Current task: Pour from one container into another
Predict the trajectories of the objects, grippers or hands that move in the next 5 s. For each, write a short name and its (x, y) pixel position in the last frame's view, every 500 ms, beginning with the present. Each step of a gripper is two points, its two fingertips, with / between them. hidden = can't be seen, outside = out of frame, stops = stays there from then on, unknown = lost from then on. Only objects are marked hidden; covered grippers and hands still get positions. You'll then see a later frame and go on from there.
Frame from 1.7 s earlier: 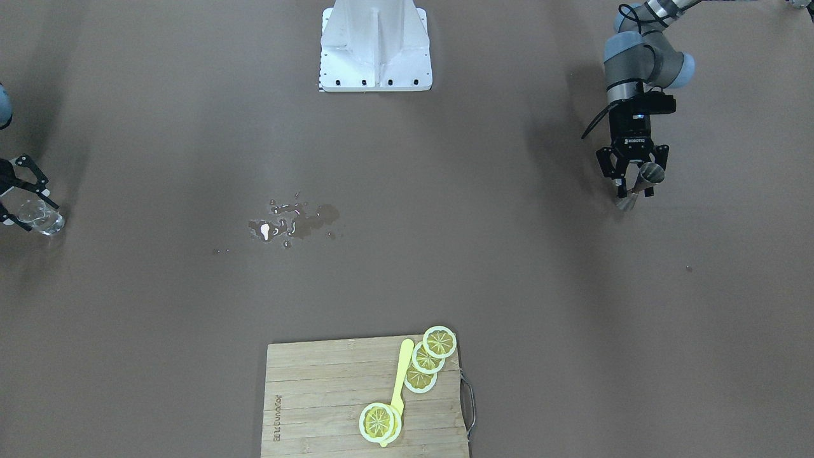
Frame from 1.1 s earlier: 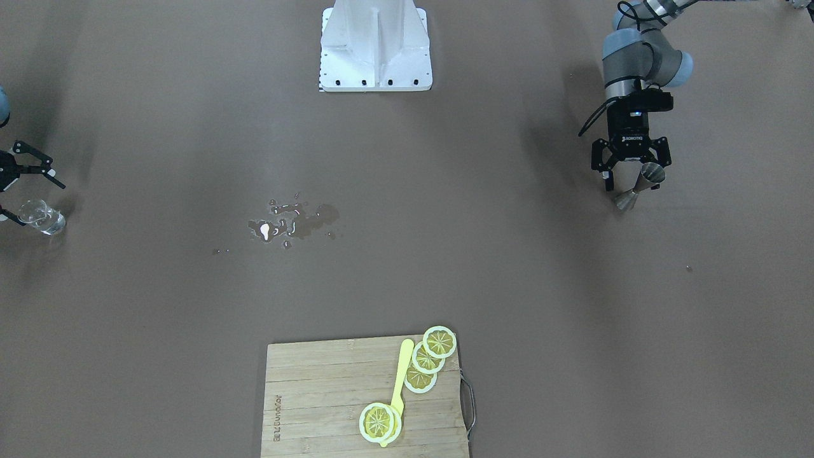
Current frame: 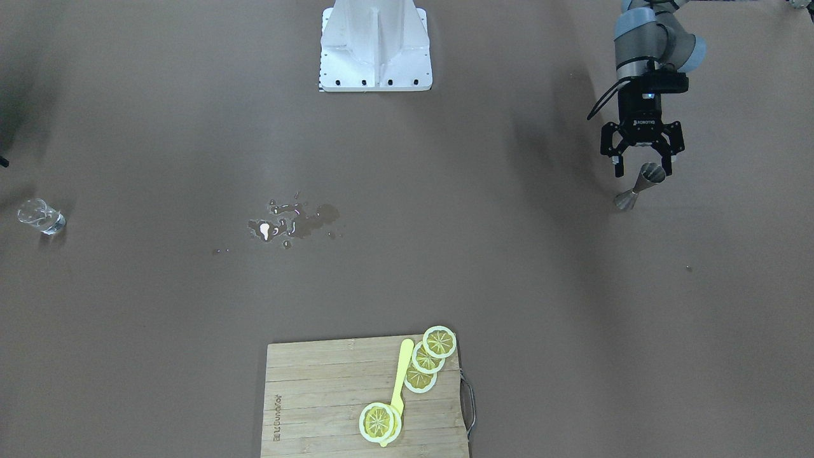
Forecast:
robot's left gripper: (667, 176)/(622, 177) (677, 165)/(631, 166) (682, 154)/(632, 152) (676, 154)/(623, 149) (656, 180)/(602, 170) (656, 206)/(599, 192) (676, 218)/(616, 199) (736, 211)/(674, 189) outside/(766, 187) outside/(808, 178) outside
robot's right gripper: (1, 163)/outside outside outside outside outside outside outside outside outside stops

